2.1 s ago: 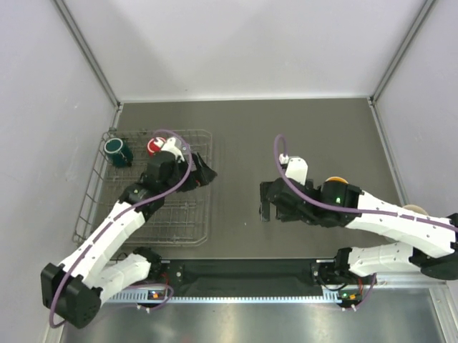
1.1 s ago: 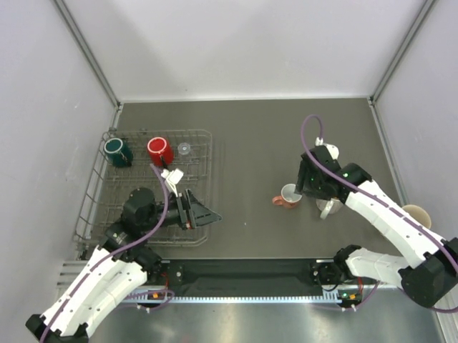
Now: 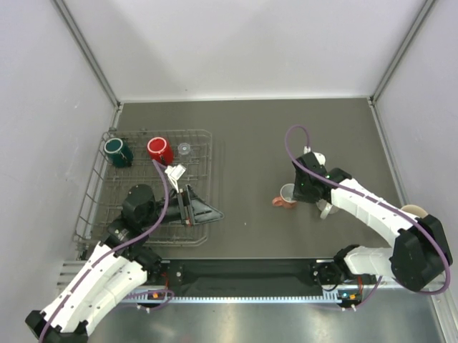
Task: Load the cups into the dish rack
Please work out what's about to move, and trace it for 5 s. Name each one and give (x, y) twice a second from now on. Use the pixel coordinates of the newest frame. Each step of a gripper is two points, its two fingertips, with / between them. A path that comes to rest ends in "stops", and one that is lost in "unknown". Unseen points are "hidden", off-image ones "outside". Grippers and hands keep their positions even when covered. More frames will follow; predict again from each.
small salmon-pink mug: (288, 197) (286, 193) (269, 189) (263, 181) (256, 178) (254, 181) (245, 184) (213, 182) hidden hidden hidden
robot's left gripper: (219, 217)/(224, 214) (221, 217)/(226, 211) (232, 212)/(234, 200) (241, 207)/(239, 197) (257, 203)/(255, 194) (262, 199)/(262, 198) (256, 208)/(256, 207) (216, 200)/(219, 200) (162, 174)/(165, 173) (144, 171)/(146, 170) (143, 171)/(145, 170)
robot's right gripper: (295, 197)/(300, 198) (297, 192)/(297, 192) (283, 183)/(283, 183) (274, 173)/(274, 173) (268, 173)/(268, 173) (265, 175)/(265, 175) (264, 186)/(270, 181) (285, 200)/(302, 200) (293, 200)/(310, 201) (281, 200)/(299, 196) (276, 205)/(292, 199)

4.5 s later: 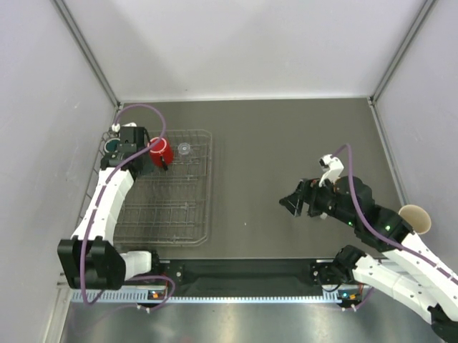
robot's left gripper: (144, 171)/(146, 170) (143, 171)/(145, 170) (141, 169)/(143, 168) (145, 165)/(147, 164) (145, 164)/(147, 163) (141, 166)/(149, 162) (139, 167)/(149, 162) (157, 169)/(168, 161) (214, 198)/(224, 196) (218, 209)/(226, 208) (217, 216)/(225, 217)
robot's right gripper: (281, 200)/(299, 196) (276, 205)/(292, 199) (278, 205)/(294, 197) (279, 204)/(295, 197) (278, 204)/(294, 197) (278, 205)/(294, 198) (276, 205)/(292, 199) (273, 205)/(294, 204) (304, 175)/(327, 183) (318, 173)/(338, 183) (315, 181)/(328, 189)

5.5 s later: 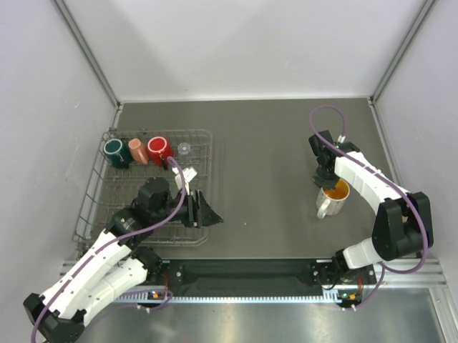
white floral mug with orange interior: (332, 197) (325, 192) (296, 163) (278, 151) (258, 162) (254, 167) (252, 167) stops
robot's left gripper: (215, 219)/(223, 220) (220, 219)/(227, 218) (233, 208)/(235, 204) (238, 196)/(239, 192) (252, 200)/(253, 196) (251, 196)/(252, 192) (246, 198)/(247, 194) (242, 201)/(243, 198) (245, 200)/(247, 196) (251, 192)/(254, 188) (256, 186)/(256, 185)
robot's right gripper: (324, 188)/(325, 189) (317, 181)/(318, 181) (297, 156)/(298, 156) (283, 143)/(283, 144) (266, 154)/(265, 154) (259, 162)/(259, 162) (257, 160)/(257, 161) (257, 158)/(258, 158) (257, 157)/(257, 157) (254, 163)/(254, 163) (256, 158)/(256, 158)

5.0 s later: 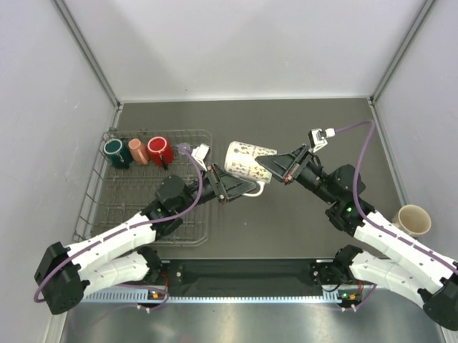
white floral mug with orange interior: (250, 164) (235, 168) (193, 168) (143, 169) (102, 189) (95, 211) (99, 214) (100, 215) (101, 215) (102, 214) (104, 212)
robot's left gripper: (255, 185)/(256, 184) (242, 188)/(244, 187) (196, 182)/(199, 181) (149, 183)/(153, 180) (117, 200)/(120, 196) (111, 219)/(113, 215) (117, 220)/(119, 216) (115, 223)/(119, 213) (116, 220)/(123, 202) (134, 210)/(143, 190) (180, 189)/(193, 176)
robot's right gripper: (256, 158)/(256, 158) (260, 169)/(265, 173) (273, 180)/(284, 183) (276, 187)/(289, 188) (276, 194)/(290, 194) (278, 195)/(292, 193) (279, 196)/(293, 194) (280, 196)/(294, 194) (280, 196)/(294, 195) (275, 205)/(293, 205) (276, 205)/(297, 207)

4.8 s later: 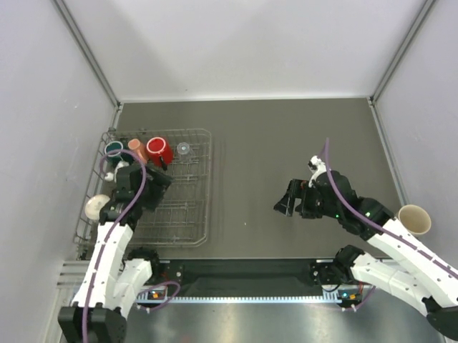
tall cream mug with colorful print: (409, 222) (409, 222) (409, 222) (409, 222) (409, 222) (409, 222) (408, 222) (400, 223) (381, 215) (347, 187) (292, 164)
robot's left gripper: (163, 196)/(173, 179) (214, 198)/(231, 191) (221, 218)/(236, 215) (211, 238)/(224, 239) (206, 241)/(219, 244) (206, 243)/(218, 247) (206, 244)/(219, 247) (205, 246)/(218, 248) (205, 244)/(217, 246) (220, 236)/(231, 233) (234, 219)/(239, 211)
robot's right gripper: (276, 207)/(295, 208) (285, 187)/(308, 195) (350, 153)/(366, 172) (385, 171)/(398, 191) (393, 189)/(409, 207) (395, 201)/(408, 214) (393, 208)/(402, 217) (398, 212)/(398, 213) (383, 202)/(384, 203) (352, 178)/(353, 179) (304, 154)/(304, 154)

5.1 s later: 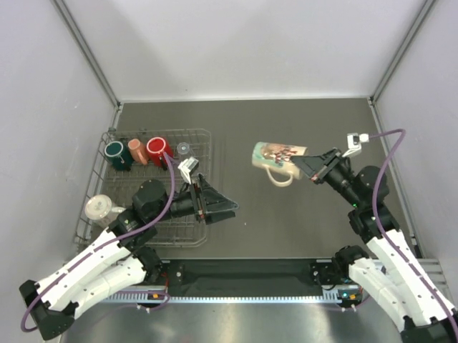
tall cream mug with colorful print: (279, 160) (244, 172) (233, 170) (231, 172) (230, 170) (228, 169) (223, 170) (218, 171) (203, 171) (167, 173) (149, 186)
robot's left gripper: (235, 213)/(239, 205) (238, 203)/(240, 193) (241, 200)/(244, 190) (239, 193)/(240, 189) (237, 191)/(238, 189) (236, 191)/(238, 188) (232, 191)/(233, 188) (228, 193)/(229, 192) (215, 190)/(217, 190) (170, 191)/(173, 190) (154, 209)/(158, 206)
robot's right gripper: (292, 156)/(292, 157) (256, 171)/(256, 171) (248, 167)/(248, 167) (247, 173)/(247, 173) (245, 173)/(245, 173) (243, 175)/(243, 175) (236, 182)/(236, 182) (233, 183)/(233, 182) (237, 193)/(241, 185) (250, 200)/(256, 197) (262, 202)/(269, 200)

